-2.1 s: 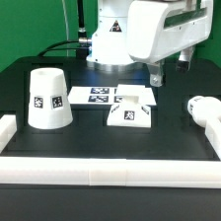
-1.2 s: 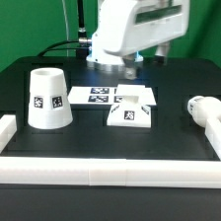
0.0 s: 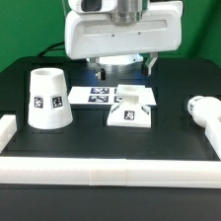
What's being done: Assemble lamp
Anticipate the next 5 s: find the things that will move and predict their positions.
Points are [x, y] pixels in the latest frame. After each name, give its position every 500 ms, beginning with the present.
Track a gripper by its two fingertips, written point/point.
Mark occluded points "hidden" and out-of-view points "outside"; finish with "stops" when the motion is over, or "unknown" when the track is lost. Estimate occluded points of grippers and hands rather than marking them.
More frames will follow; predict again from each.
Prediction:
white lamp base: [129, 109] [129, 109] [129, 109] [129, 109] [128, 109] [135, 115] [154, 130] [173, 144] [186, 149] [198, 150] [197, 149]
gripper: [105, 79]/[142, 75] [109, 80]/[146, 80] [110, 89]/[146, 89] [111, 96]/[145, 95] [115, 96]/[141, 96] [117, 98]/[144, 98] [135, 114]/[166, 112] [152, 130]/[187, 127] [172, 137]/[208, 134] [178, 137]/[219, 134] [168, 130]/[214, 126]

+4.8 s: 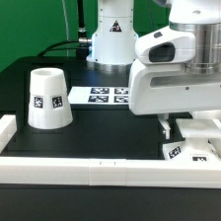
white lamp bulb: [206, 111] [206, 111] [206, 111] [206, 111] [206, 111] [206, 111] [206, 111] hidden hidden [196, 77] [198, 81]
gripper: [175, 137]/outside [168, 106]/[210, 103] [181, 93]/[219, 90] [180, 91]/[219, 88] [183, 94]/[219, 93] [188, 101]/outside [190, 111]/outside [189, 118]/outside [192, 118]/outside [185, 97]/[216, 91] [181, 88]/[213, 82]

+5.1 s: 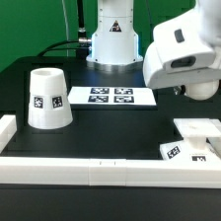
white lamp bulb: [199, 82] [193, 70] [192, 69] [193, 70] [193, 73] [195, 75] [207, 86] [203, 93] [202, 95] stops
gripper: [184, 91]/[216, 86] [176, 75]/[210, 69] [174, 73]/[209, 68] [179, 64]/[217, 60] [174, 65]/[213, 63] [176, 68]/[217, 66] [190, 77]/outside [186, 85]/outside [186, 87]/outside [179, 75]/outside [178, 74]/outside

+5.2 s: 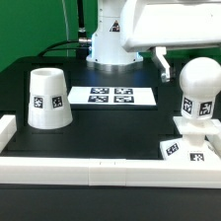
white lamp base: [195, 147] [195, 147] [195, 147] [195, 147] [195, 147] [197, 146] [197, 148] [198, 149] stops
gripper: [174, 80]/[219, 77] [180, 83]/outside [173, 85]/[215, 77] [182, 82]/outside [184, 85]/[218, 78] [182, 84]/outside [180, 81]/outside [182, 81]/[217, 87] [189, 80]/[219, 88] [181, 82]/outside [177, 86]/outside

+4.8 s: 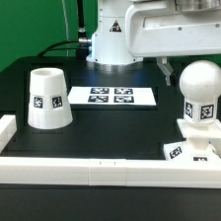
gripper: [178, 84]/outside [179, 87]/outside [181, 90]/[219, 79] [198, 93]/[210, 80] [207, 94]/[203, 79] [207, 92]/[199, 80] [199, 92]/[206, 81] [192, 92]/[216, 82] [183, 90]/[219, 84] [178, 88]/outside [182, 86]/[219, 90]

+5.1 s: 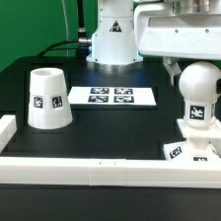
gripper: [183, 86]/[219, 91] [181, 86]/outside [177, 87]/outside [176, 89]/outside [182, 93]/[219, 82] [189, 95]/[210, 82] [204, 99]/[200, 85] [215, 100]/[193, 85] [212, 99]/[193, 87] [202, 99]/[195, 86] [193, 99]/[204, 88]

